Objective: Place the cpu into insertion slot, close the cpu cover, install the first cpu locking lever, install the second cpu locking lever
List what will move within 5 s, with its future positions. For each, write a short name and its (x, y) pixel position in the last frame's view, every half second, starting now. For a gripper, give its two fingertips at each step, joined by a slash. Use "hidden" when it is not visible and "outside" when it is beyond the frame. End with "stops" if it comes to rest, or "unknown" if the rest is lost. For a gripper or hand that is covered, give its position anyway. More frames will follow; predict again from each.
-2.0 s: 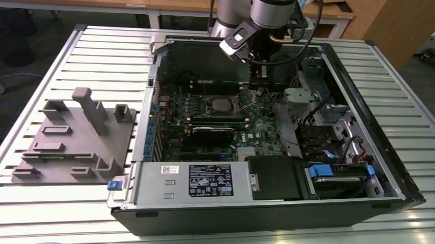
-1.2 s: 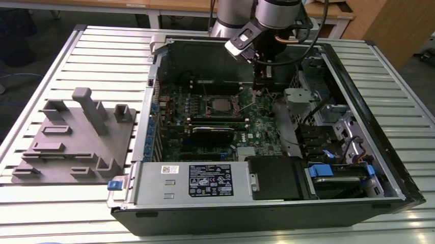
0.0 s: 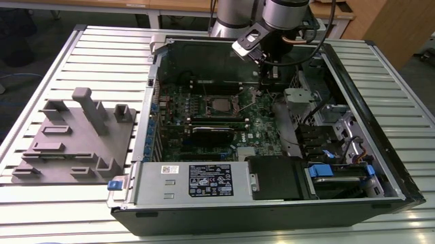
gripper: (262, 90)/(262, 90) (262, 90)/(262, 90) (261, 92)/(261, 92) (262, 92)/(262, 92) (262, 94)/(262, 94) (261, 96)/(261, 96) (261, 97)/(261, 97) (260, 97)/(260, 97) (258, 97)/(258, 97) (255, 97)/(255, 97) (254, 97)/(254, 97)

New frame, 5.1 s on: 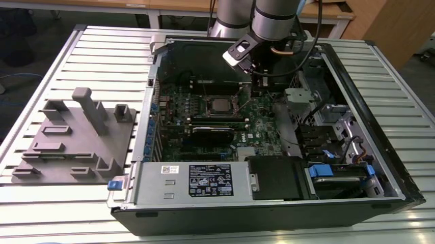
metal CPU socket cover: (244, 97) (244, 97) (243, 97) (241, 96) (239, 96) (237, 96) (231, 97) (222, 103) stops
gripper: (254, 97)/(254, 97) (254, 97)/(254, 97) (253, 97)/(253, 97) (251, 97)/(251, 97) (247, 97)/(247, 97) (244, 97)/(244, 97) (241, 97)/(241, 97) stops

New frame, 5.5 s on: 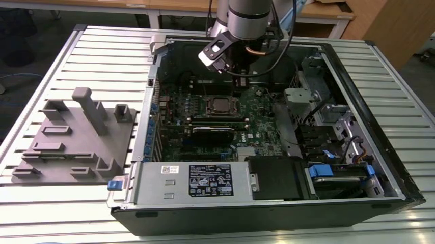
gripper: (236, 97)/(236, 97) (233, 97)/(233, 97) (231, 97)/(231, 97) (229, 98)/(229, 98) stops

